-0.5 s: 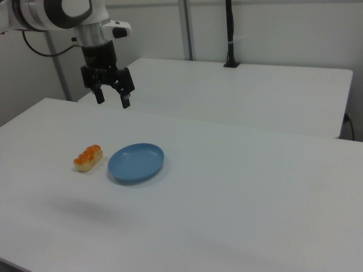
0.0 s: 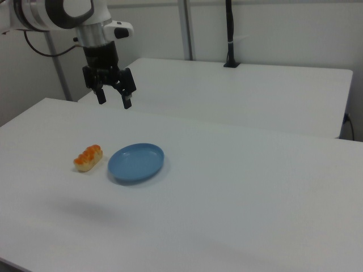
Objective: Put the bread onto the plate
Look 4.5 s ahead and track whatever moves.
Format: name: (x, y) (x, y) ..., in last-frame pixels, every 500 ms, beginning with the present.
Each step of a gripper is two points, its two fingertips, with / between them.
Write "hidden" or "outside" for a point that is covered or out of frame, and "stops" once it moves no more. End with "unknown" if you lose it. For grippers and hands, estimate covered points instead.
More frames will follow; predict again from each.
orange-topped bread: (88, 158) (88, 158) (88, 158) (90, 156) (93, 152) (95, 148) (103, 147) (121, 154) (135, 160) (135, 160)
gripper: (128, 108)/(104, 104) (125, 109)/(102, 105) (104, 118)/(86, 112) (91, 145)/(74, 140) (96, 159)/(81, 156) (91, 159)/(86, 158) (114, 148)/(108, 148) (140, 158)/(132, 158) (146, 161)/(126, 160) (142, 135)/(121, 134)

